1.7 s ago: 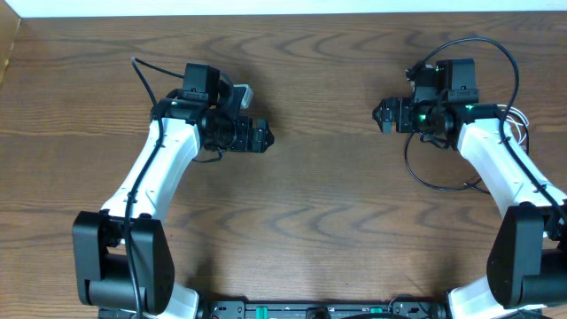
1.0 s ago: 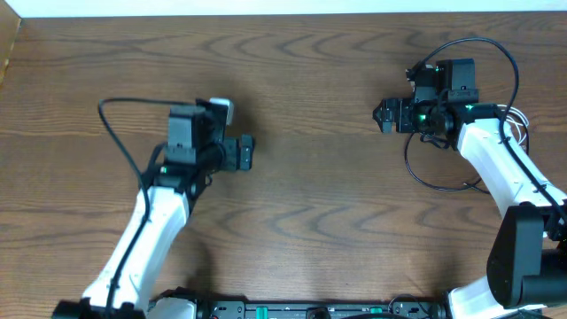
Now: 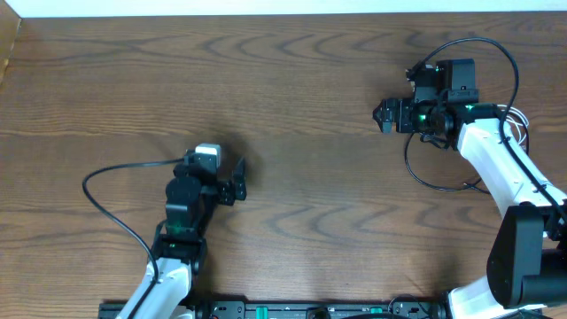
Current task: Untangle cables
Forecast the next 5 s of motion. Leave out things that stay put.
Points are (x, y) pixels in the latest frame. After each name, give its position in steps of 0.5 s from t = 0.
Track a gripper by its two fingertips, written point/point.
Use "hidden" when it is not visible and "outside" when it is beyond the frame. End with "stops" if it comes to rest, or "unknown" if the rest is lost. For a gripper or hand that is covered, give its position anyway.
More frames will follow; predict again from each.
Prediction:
robot's left gripper: (202, 157)/(243, 162) (201, 177)/(241, 181) (189, 188)/(230, 189) (165, 181)/(210, 178) (168, 184)/(211, 180) (177, 196)/(217, 191) (183, 210)/(222, 204) (185, 217)/(223, 211) stops
robot's right gripper: (375, 114)/(411, 114) (375, 114)/(411, 114) (375, 114)/(411, 114) (375, 114)/(411, 114) (375, 114)/(411, 114) (375, 114)/(411, 114) (375, 114)/(411, 114) (381, 104)/(420, 102) (426, 110)/(483, 92) (404, 190)/(449, 178) (398, 210)/(440, 200)

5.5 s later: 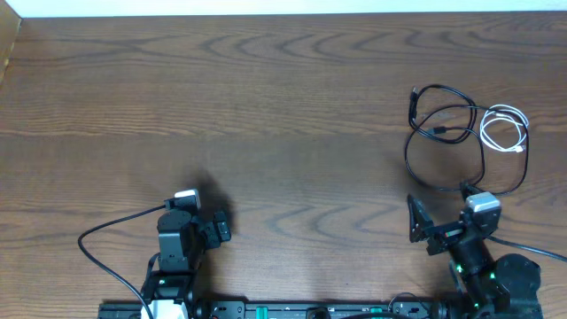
robot's left gripper: (185, 218)/(223, 212) (185, 218)/(223, 212) (185, 218)/(223, 212) (185, 218)/(223, 212) (185, 218)/(223, 212) (183, 211)/(222, 205) (166, 183)/(210, 179) (161, 183)/(205, 177) stops
robot's right gripper: (411, 196)/(458, 184) (427, 176)/(480, 165) (451, 166)/(507, 167) (443, 176)/(492, 182) stops

